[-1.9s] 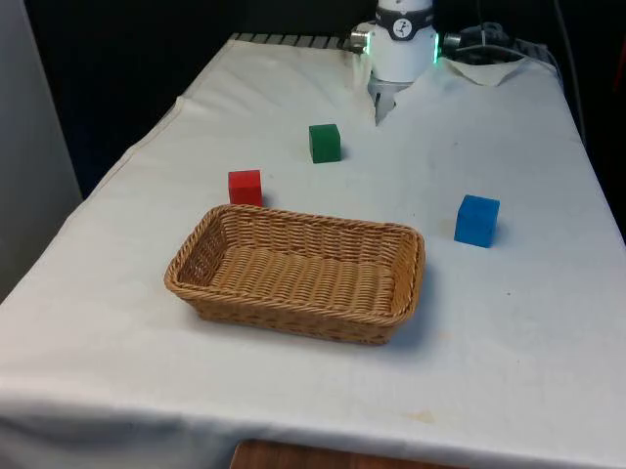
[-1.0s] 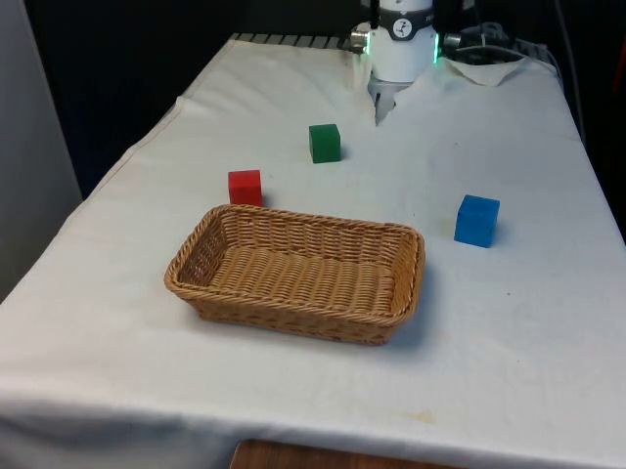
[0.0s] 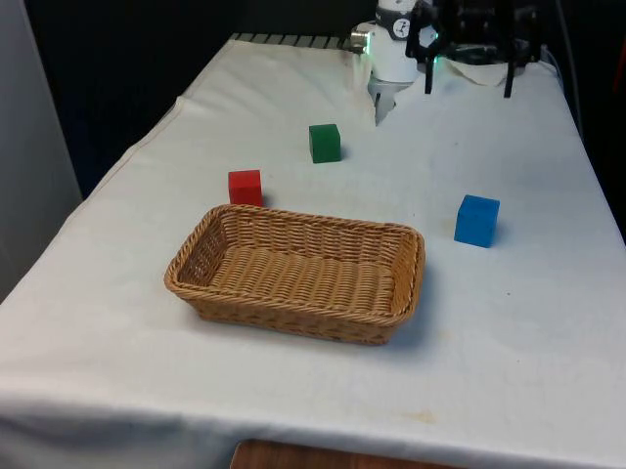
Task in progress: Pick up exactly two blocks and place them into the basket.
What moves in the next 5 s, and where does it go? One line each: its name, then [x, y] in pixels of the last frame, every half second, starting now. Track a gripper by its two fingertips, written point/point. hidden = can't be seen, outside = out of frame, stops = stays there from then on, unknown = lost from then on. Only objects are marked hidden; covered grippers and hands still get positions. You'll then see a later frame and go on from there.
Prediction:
blue block: [476, 221] [476, 221] [476, 221] [476, 221] [476, 221] [472, 220] [471, 212] [466, 186] [450, 179] [424, 195] [389, 199]
black gripper: [427, 93]/[507, 97] [438, 124]/[514, 132] [443, 157]/[516, 168] [440, 189]/[510, 203] [437, 210]/[504, 225] [448, 222]/[490, 232] [449, 213]/[491, 223] [443, 189]/[486, 197] [426, 182]/[471, 191] [399, 198]/[444, 209] [365, 202]/[411, 213]

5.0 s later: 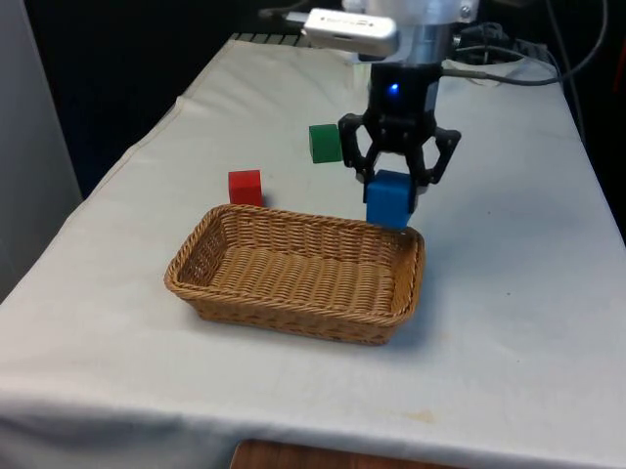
blue block: [389, 199] [358, 234] [338, 250] [340, 266] stops
black gripper: [365, 202]/[411, 213] [334, 236]/[379, 247] [314, 251]/[358, 263] [302, 243]/[372, 260] [302, 213]/[373, 229] [304, 175]/[375, 188] [304, 144]/[377, 154] [303, 133]/[377, 140] [296, 134]/[370, 139] [281, 138]/[352, 141] [266, 149]/[334, 150]

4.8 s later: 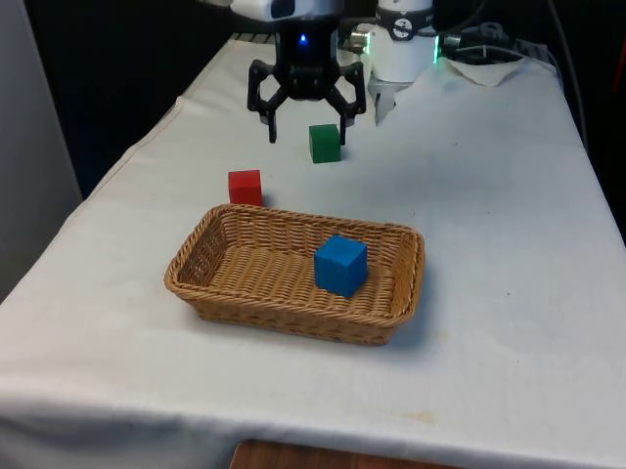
red block: [245, 190] [245, 190] [245, 190] [245, 190] [245, 190] [245, 190] [247, 190] [245, 177] [239, 156] [233, 135] [246, 154]
black gripper: [273, 143]/[342, 145] [256, 157]/[322, 157] [237, 168]/[301, 166] [217, 175]/[280, 172] [212, 185]/[274, 180] [219, 197]/[276, 192] [228, 202]/[271, 200] [228, 190]/[265, 189] [220, 169]/[260, 168] [213, 148]/[254, 148] [226, 166]/[268, 168]

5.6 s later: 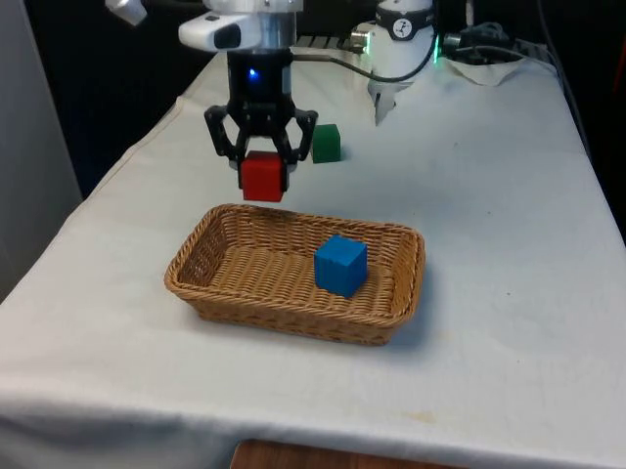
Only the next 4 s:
blue block: [340, 266] [340, 266] [341, 263] [341, 261] [347, 262] [355, 263] stops
red block: [262, 177] [278, 203] [278, 224] [280, 243] [285, 254] stops
black gripper: [242, 189]/[284, 191] [256, 214]/[298, 221] [256, 235]/[299, 242] [259, 253]/[302, 261] [258, 263]/[311, 272] [251, 254]/[319, 266] [255, 231]/[325, 244] [285, 206]/[358, 217] [314, 182]/[390, 190]

